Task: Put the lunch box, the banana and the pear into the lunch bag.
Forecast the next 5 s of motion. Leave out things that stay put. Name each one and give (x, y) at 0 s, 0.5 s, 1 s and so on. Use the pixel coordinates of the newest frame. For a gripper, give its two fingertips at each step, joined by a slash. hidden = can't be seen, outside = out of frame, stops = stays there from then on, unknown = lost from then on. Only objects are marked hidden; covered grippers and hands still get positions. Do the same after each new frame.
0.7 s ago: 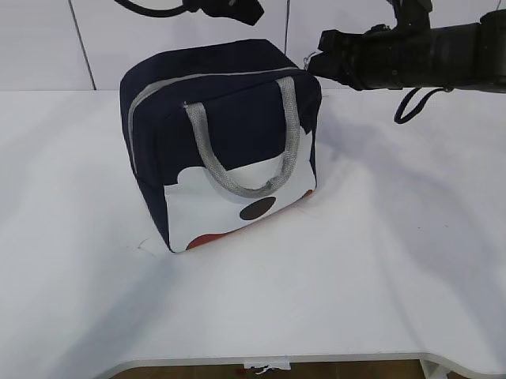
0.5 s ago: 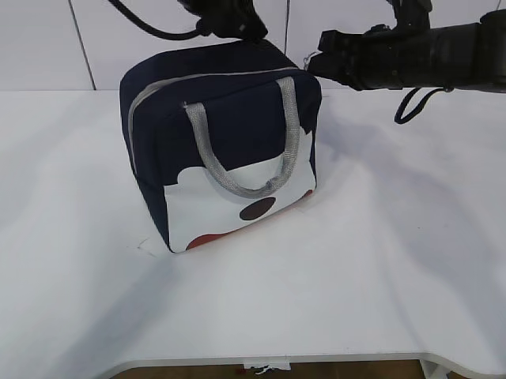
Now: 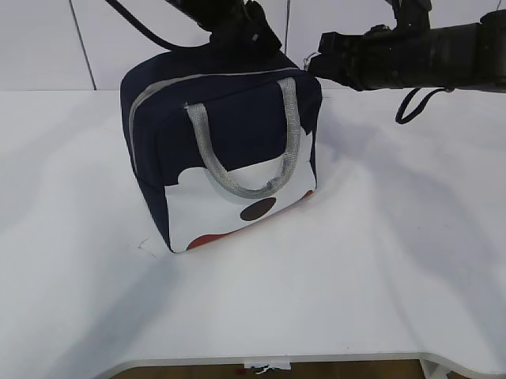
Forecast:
navy and white lunch bag: (217, 140) (217, 140) (218, 141) (216, 143) (209, 144) (204, 145) (200, 145) (196, 146) (194, 150) (191, 155) (189, 158)
robot's left gripper: (267, 33)/(284, 48) (266, 25)/(288, 43) (267, 49)/(290, 69) (273, 69)/(277, 73) (263, 77)/(264, 77) (259, 65)/(259, 65) (253, 63)/(254, 63) (252, 64)/(252, 65) (252, 72)/(252, 73) (247, 74)/(247, 75) (246, 79)/(246, 80)
robot's right gripper: (313, 68)/(313, 68) (314, 68)/(314, 68) (314, 68)/(314, 68) (313, 69)/(313, 69) (315, 68)/(315, 68) (320, 66)/(320, 66) (311, 90)/(311, 91) (309, 92)/(309, 92) (333, 105)/(339, 107) (336, 85)/(350, 86) (317, 81)/(342, 74)

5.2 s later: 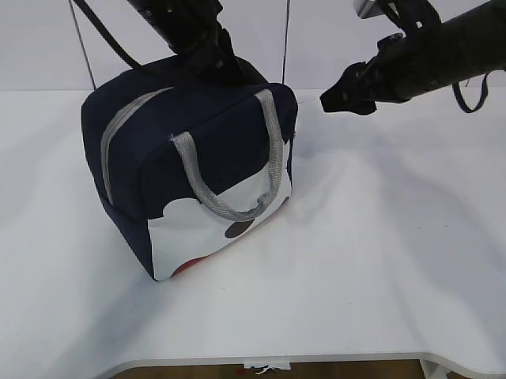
navy and white lunch bag: (188, 159) (184, 164) (179, 167) stops
robot's left gripper: (248, 85)/(248, 86) (236, 89)/(237, 90) (213, 66)/(237, 73) outside/(183, 4) (45, 19)/(72, 28) outside outside stops
robot's right gripper: (326, 103)/(349, 92) (374, 113)/(403, 107) (407, 118)/(441, 115) (445, 119)/(483, 116) outside outside stops

